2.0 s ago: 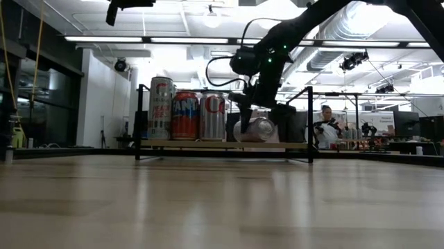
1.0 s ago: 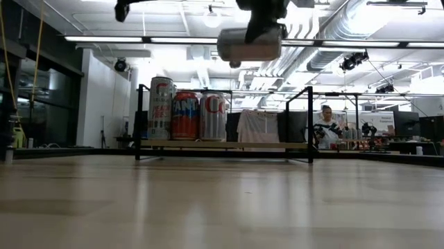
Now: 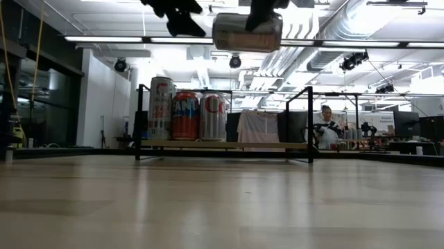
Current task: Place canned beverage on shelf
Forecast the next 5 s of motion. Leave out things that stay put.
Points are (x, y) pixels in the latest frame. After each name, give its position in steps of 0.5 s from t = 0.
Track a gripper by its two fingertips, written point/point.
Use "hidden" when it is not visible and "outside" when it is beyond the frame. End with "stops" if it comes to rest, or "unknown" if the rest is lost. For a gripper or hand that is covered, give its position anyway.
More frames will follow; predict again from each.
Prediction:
silver Diet Coke can: (247, 33) (239, 28) (234, 26) (230, 24) (203, 10) (186, 0) hidden hidden hidden hidden hidden
robot's left gripper: (203, 33)/(199, 13) (220, 37)/(218, 15) (224, 30)/(220, 10) (222, 30)/(220, 14) (195, 34)/(194, 23) outside outside outside outside outside outside
robot's right gripper: (248, 32)/(252, 47) (240, 27)/(242, 42) (230, 19)/(233, 36) (229, 17)/(232, 36) (236, 15)/(243, 32) (242, 28)/(249, 44) outside outside outside outside (224, 12)/(233, 24)

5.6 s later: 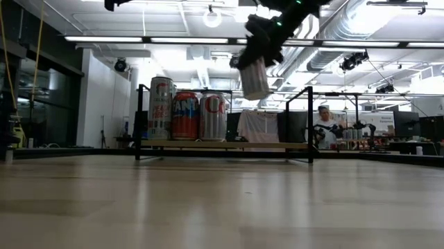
silver Diet Coke can: (253, 75) (250, 93) (248, 110) (248, 116) stops
robot's right gripper: (236, 67)/(244, 73) (237, 86)/(249, 92) (233, 101)/(247, 105) (233, 113)/(247, 115) (232, 114)/(247, 116) (230, 114)/(247, 119) (233, 102)/(251, 109) (240, 69)/(258, 85) (242, 62)/(267, 78) (230, 85)/(258, 94) (231, 102)/(259, 110)

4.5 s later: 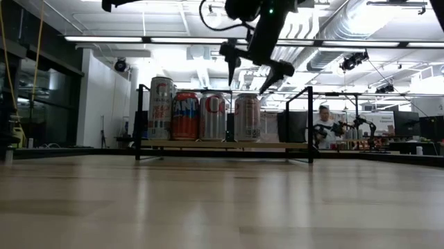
silver Diet Coke can: (247, 118) (247, 118) (247, 118) (248, 117) (240, 117) (232, 118) stops
robot's right gripper: (230, 85)/(258, 94) (231, 102)/(259, 110) (233, 106)/(261, 113) (238, 107)/(258, 109) (231, 105)/(244, 109) (227, 110)/(236, 116) (230, 111)/(241, 118) (242, 85)/(253, 96) (237, 89)/(240, 91) (234, 105)/(235, 105) (231, 104)/(231, 104)

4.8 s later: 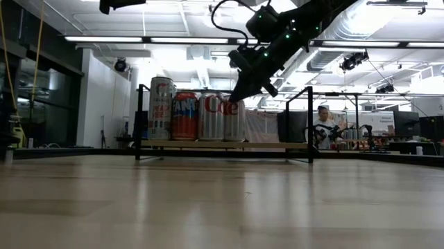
silver Diet Coke can: (232, 118) (234, 120) (234, 120) (233, 121) (233, 121) (233, 121) (230, 121) (226, 121) (220, 121) (216, 121) (215, 121)
robot's right gripper: (230, 101)/(230, 101) (235, 106)/(235, 106) (237, 104)/(237, 104) (238, 103)/(238, 103) (235, 96)/(235, 96) (249, 102)/(249, 102) (246, 113)/(246, 113) (237, 115)/(237, 115) (231, 117)/(231, 117) (227, 114)/(227, 114) (227, 109)/(227, 109)

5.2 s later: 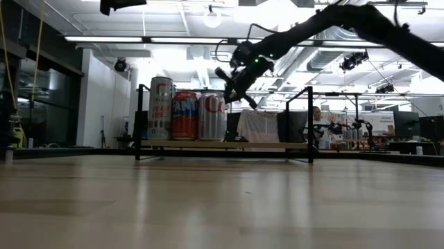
robot's left gripper: (146, 2)/outside (146, 2)/outside (148, 1)/outside outside outside outside outside outside outside outside (110, 14)/(110, 14)
robot's right gripper: (219, 104)/(219, 104) (213, 111)/(213, 111) (214, 108)/(214, 108) (237, 67)/(237, 67) (248, 16)/(248, 16) (254, 4)/(254, 4) outside outside outside outside outside

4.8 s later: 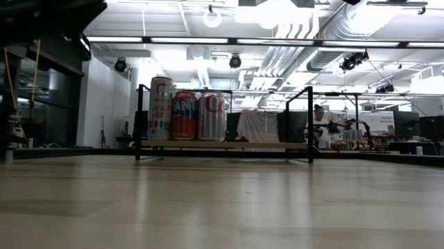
robot's left gripper: (107, 2)/(107, 2) (113, 27)/(113, 27) (113, 32)/(113, 32) stops
robot's right gripper: outside outside outside (344, 30)/(344, 30) (351, 58)/(351, 58) stops

